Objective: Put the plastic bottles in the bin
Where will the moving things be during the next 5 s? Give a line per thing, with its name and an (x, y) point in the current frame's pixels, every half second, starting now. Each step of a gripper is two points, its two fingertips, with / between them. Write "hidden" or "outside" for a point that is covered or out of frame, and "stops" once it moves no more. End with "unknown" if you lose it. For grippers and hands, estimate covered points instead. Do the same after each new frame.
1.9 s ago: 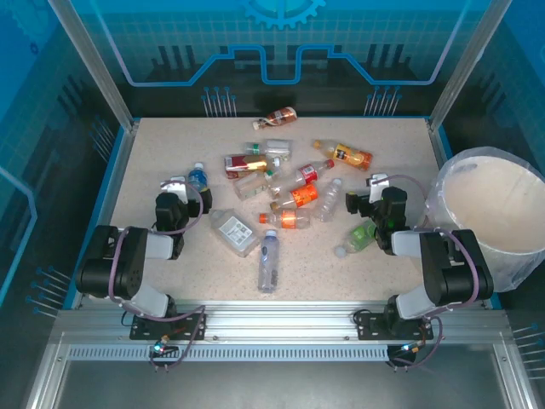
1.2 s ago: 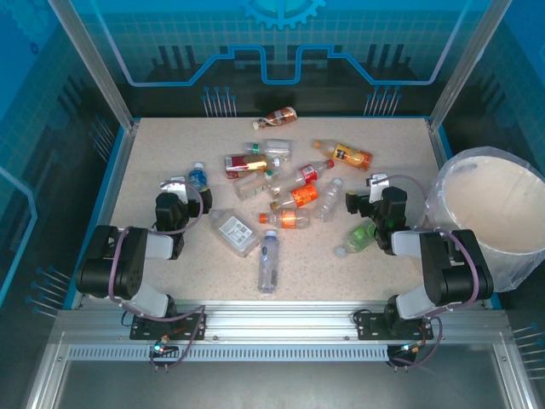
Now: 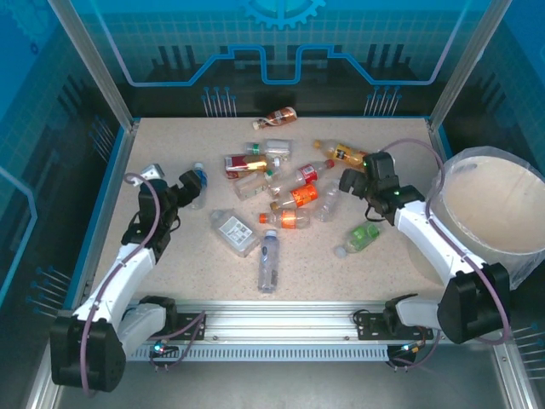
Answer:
green-label plastic bottle: (359, 238) (359, 238) (361, 240) (366, 232) (378, 186) (433, 147) hidden hidden hidden (443, 199) hidden
white bin with plastic liner: (479, 218) (480, 219) (481, 219) (481, 219) (479, 218) (479, 218) (479, 218) (479, 218) (473, 214) (467, 210) (467, 210)
robot's left gripper: (166, 190)/(190, 175) (186, 207)/(206, 191) (191, 213)/(210, 196) (200, 213)/(220, 198) (220, 199)/(241, 187) (226, 194)/(247, 183) (227, 193)/(248, 181) (225, 195)/(246, 183) (221, 197)/(243, 185) (216, 219)/(240, 205) (210, 233)/(235, 218)
robot's right gripper: (349, 179)/(379, 189) (359, 224)/(384, 243) (356, 231)/(374, 247) (360, 223)/(372, 233) (362, 178)/(378, 182) (430, 137)/(452, 141) (503, 175)/(521, 189) (465, 181)/(478, 194) (442, 166)/(456, 180) (444, 167)/(465, 188) (446, 162)/(476, 186)

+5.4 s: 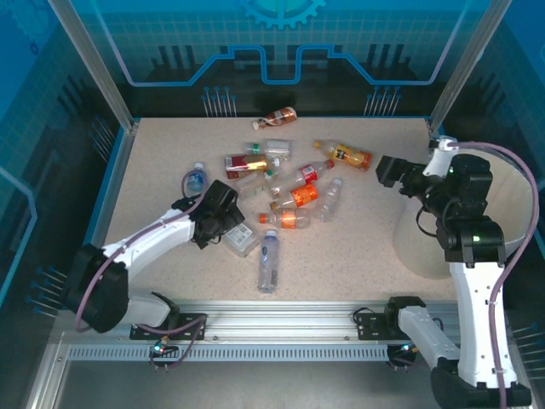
square clear bottle with white label: (235, 233) (235, 233) (235, 233) (249, 217) (265, 200) (273, 192) (278, 189) (287, 181) (365, 136) (457, 153) hidden
robot's left gripper: (208, 236)/(234, 219) (210, 230)/(233, 212) (215, 229)/(235, 213) (218, 222)/(236, 210) (248, 184)/(265, 175) (261, 177)/(277, 169) (260, 176)/(278, 168) (242, 173)/(265, 161) (228, 181)/(251, 167) (235, 185)/(258, 169) (241, 185)/(264, 170)
robot's right gripper: (385, 159)/(417, 165) (341, 173)/(374, 166) (324, 181)/(355, 170) (311, 191)/(341, 185) (288, 195)/(312, 186) (269, 206)/(291, 197) (270, 204)/(284, 199) (292, 196)/(308, 191) (354, 155)/(377, 150) (459, 161)/(486, 167) (459, 194)/(481, 203)

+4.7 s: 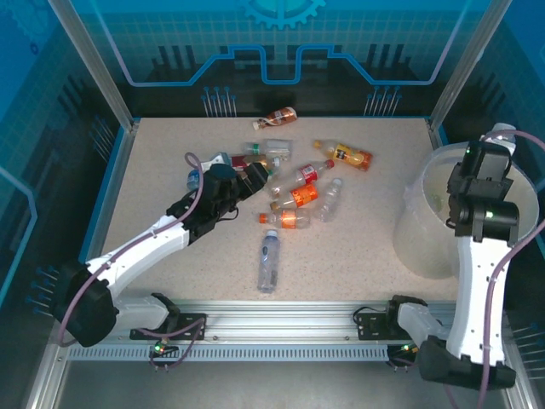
slim bluish clear bottle: (269, 262) (269, 262) (269, 262) (269, 262) (268, 263) (272, 248) (280, 223) (289, 198) (309, 186) (324, 181) (328, 183)
robot's left gripper: (239, 186)/(261, 171) (239, 189)/(264, 176) (232, 215)/(260, 203) (235, 243)/(264, 238) (241, 264)/(271, 266) (247, 275)/(272, 280) (258, 264)/(273, 267) (281, 219)/(293, 222) (319, 199)/(326, 204) (331, 201)/(334, 206) (332, 201)/(336, 206)
robot's right gripper: (469, 175)/(494, 183) (446, 200)/(466, 210) (438, 196)/(466, 212) (448, 189)/(481, 212) (430, 175)/(468, 193) (429, 174)/(467, 192) (401, 169)/(438, 179) (355, 168)/(385, 169) (322, 169)/(345, 166) (319, 162)/(336, 162) (322, 164)/(334, 163)

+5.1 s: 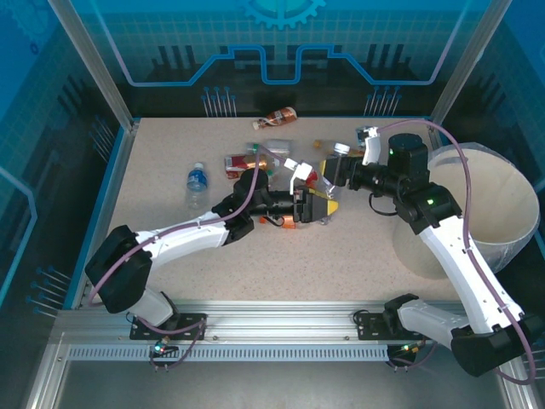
slim bluish clear bottle: (329, 183) (367, 175) (433, 167) hidden hidden hidden hidden hidden hidden hidden hidden
robot's left gripper: (332, 200)/(337, 205) (314, 190)/(328, 195) (288, 188)/(310, 189) (274, 188)/(298, 184) (254, 196)/(278, 188) (248, 201)/(272, 191) (235, 207)/(259, 194) (220, 208)/(246, 196) (183, 203)/(210, 189) (178, 201)/(206, 194) (184, 203)/(208, 201)
robot's right gripper: (323, 164)/(335, 164) (362, 153)/(379, 153) (434, 142)/(457, 146) (501, 162)/(525, 172) (524, 199)/(543, 213) (503, 194)/(536, 217) (480, 183)/(518, 204) (449, 164)/(490, 183) (389, 161)/(423, 165) (379, 164)/(411, 165) (380, 165)/(411, 165)

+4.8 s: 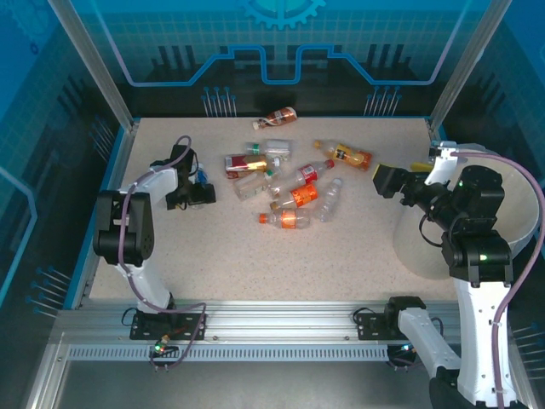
blue-label water bottle: (197, 186) (198, 186) (209, 187) (242, 173) (279, 169) (308, 173) (312, 172) (315, 171) (346, 168) (394, 164) (430, 166)
robot's left gripper: (181, 205)/(208, 201) (188, 201)/(205, 199) (199, 201)/(215, 201) (228, 181)/(244, 183) (276, 185)/(286, 189) (311, 193)/(314, 200) (313, 192)/(316, 200) (315, 190)/(318, 199) (305, 186)/(319, 196) (280, 173)/(300, 179) (256, 171)/(280, 170)
robot's right gripper: (380, 165)/(411, 165) (380, 165)/(411, 165) (376, 168)/(407, 169) (362, 168)/(389, 167) (331, 171)/(354, 167) (301, 171)/(320, 162) (302, 169)/(315, 163) (304, 167)/(317, 162) (317, 163)/(333, 160) (371, 152)/(393, 152) (438, 149)/(465, 156)

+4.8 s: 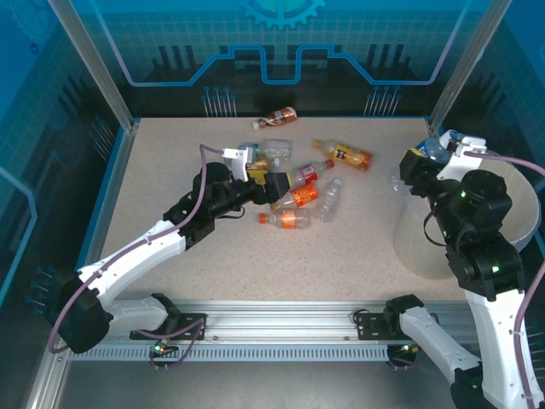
blue-label water bottle: (422, 161) (443, 175) (463, 188) (466, 193) (454, 201) (441, 214) hidden (441, 214) stops
robot's left gripper: (267, 173)/(289, 175) (242, 174)/(267, 171) (226, 178)/(252, 170) (221, 182)/(247, 171) (219, 185)/(245, 174) (219, 190)/(245, 178) (218, 195)/(243, 181) (216, 198)/(240, 183) (214, 199)/(239, 184) (213, 201)/(238, 185) (219, 203)/(244, 190)
robot's right gripper: (413, 149)/(438, 153) (468, 156)/(497, 167) (489, 175)/(510, 191) (469, 176)/(484, 193) (461, 168)/(480, 194) (459, 164)/(483, 192) (380, 148)/(411, 157) (330, 175)/(362, 179) (324, 191)/(352, 200) (322, 202)/(343, 208) (326, 203)/(343, 206)

